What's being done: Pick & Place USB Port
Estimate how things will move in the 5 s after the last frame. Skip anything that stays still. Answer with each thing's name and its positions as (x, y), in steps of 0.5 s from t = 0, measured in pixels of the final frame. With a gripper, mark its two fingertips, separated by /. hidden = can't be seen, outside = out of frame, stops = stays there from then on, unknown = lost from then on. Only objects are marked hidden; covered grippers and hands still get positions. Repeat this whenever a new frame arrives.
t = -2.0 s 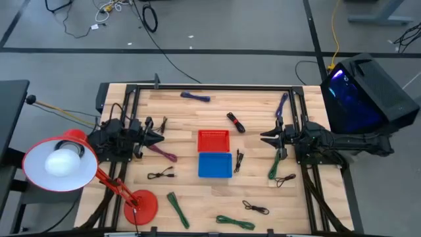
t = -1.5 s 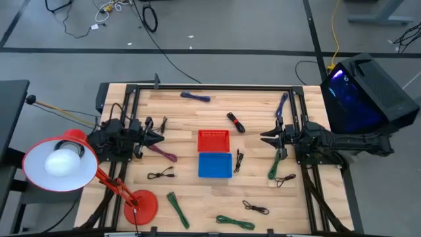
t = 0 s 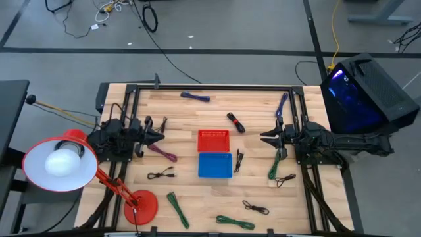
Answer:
thin black USB cable: (162, 126) (162, 126) (162, 126) (162, 126) hidden hidden hidden hidden (206, 167) hidden (220, 165)
robot's left gripper: (165, 136)/(165, 137) (165, 131)/(165, 132) (164, 126)/(164, 126) (163, 119)/(165, 122) (158, 119)/(163, 125) (160, 125)/(164, 129) (169, 127)/(169, 128) (199, 145)/(199, 145) (216, 169)/(216, 170) (221, 158)/(221, 159) (221, 164)/(221, 166)
robot's right gripper: (260, 139)/(260, 135) (261, 133)/(262, 129) (270, 119)/(270, 115) (261, 127)/(261, 123) (259, 131)/(259, 127) (259, 131)/(259, 127) (258, 130)/(258, 126) (257, 125)/(258, 121) stops

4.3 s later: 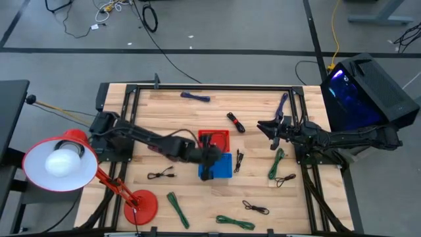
thin black USB cable: (161, 174) (161, 174) (161, 174) (161, 174) (161, 174) hidden hidden hidden hidden (201, 162) (215, 158)
robot's left gripper: (219, 158)/(219, 158) (221, 165)/(221, 165) (221, 161)/(221, 165) (220, 156)/(220, 162) (173, 160)/(174, 166) (155, 173)/(157, 179) (156, 175)/(157, 181) (157, 175)/(157, 176) (173, 173)/(173, 174) (199, 161)/(199, 162) (212, 158)/(212, 159)

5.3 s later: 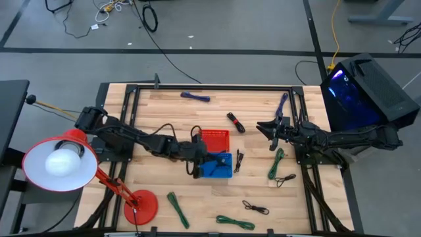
robot's left gripper: (214, 159)/(214, 160) (213, 163)/(213, 164) (212, 162)/(213, 165) (215, 159)/(217, 166) (213, 139)/(214, 147) (195, 125)/(196, 133) (191, 131)/(192, 139) stops
robot's right gripper: (256, 126)/(257, 123) (256, 125)/(257, 122) (256, 125)/(257, 122) (256, 125)/(257, 122) (251, 115)/(252, 111) (239, 129)/(240, 124) (239, 124)/(241, 117) (240, 126)/(243, 119) (239, 126)/(243, 121) (239, 130)/(243, 124) (239, 127)/(240, 127)

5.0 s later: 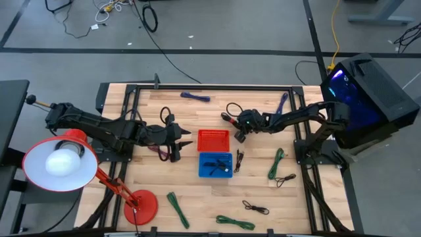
black cable with red strap: (232, 122) (229, 128) (226, 134) (221, 161) (218, 168) (217, 166) (216, 161) stops
robot's right gripper: (239, 127)/(240, 127) (237, 114)/(238, 113) (233, 138)/(234, 137) (231, 167)/(232, 166) (227, 173)/(227, 172) (224, 170)/(225, 169) (224, 163)/(224, 162) (225, 161)/(225, 160) (224, 164)/(226, 157) (227, 150)/(230, 143) (261, 131)/(265, 126)

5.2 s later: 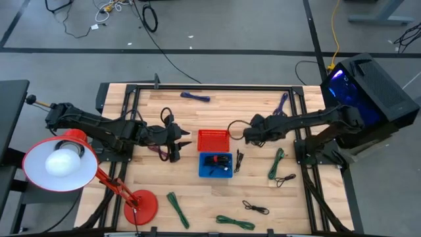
blue coiled cable: (282, 105) (282, 105) (282, 105) (282, 105) (281, 106) (261, 107) (235, 108) (214, 109) (207, 112) (200, 115) (204, 119)
robot's left gripper: (190, 134)/(191, 142) (189, 136)/(190, 143) (188, 136)/(190, 143) (188, 136)/(190, 143) (188, 136)/(190, 144) (188, 136)/(190, 144) (188, 130)/(191, 137) (196, 123)/(198, 131) (199, 113)/(201, 121) stops
robot's right gripper: (265, 127)/(270, 122) (277, 123)/(282, 118) (274, 116)/(281, 111) (275, 120)/(282, 115) (276, 121)/(278, 120) (277, 122)/(277, 122) (246, 118)/(246, 118) (223, 118)/(223, 118) (215, 124)/(215, 124) (215, 130)/(215, 130) (219, 133)/(219, 133)

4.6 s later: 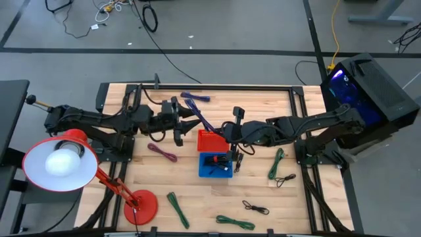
blue coiled cable: (199, 115) (206, 120) (209, 139) (212, 139) (213, 140) (214, 140) stops
robot's left gripper: (200, 112)/(202, 120) (199, 113)/(202, 121) (199, 112)/(201, 119) (199, 112)/(201, 119) (199, 113)/(201, 120) (199, 113)/(201, 120) (198, 113)/(201, 121) (198, 114)/(200, 121) (184, 98)/(189, 104) (187, 102)/(190, 108) (194, 100)/(195, 106)
robot's right gripper: (215, 131)/(215, 131) (221, 135)/(221, 135) (226, 146)/(226, 146) (226, 146)/(226, 146) (226, 149)/(226, 149) (227, 147)/(227, 147) (226, 148)/(226, 148) (224, 149)/(225, 144) (216, 142)/(217, 135) (216, 145)/(217, 137) (217, 148)/(218, 141)

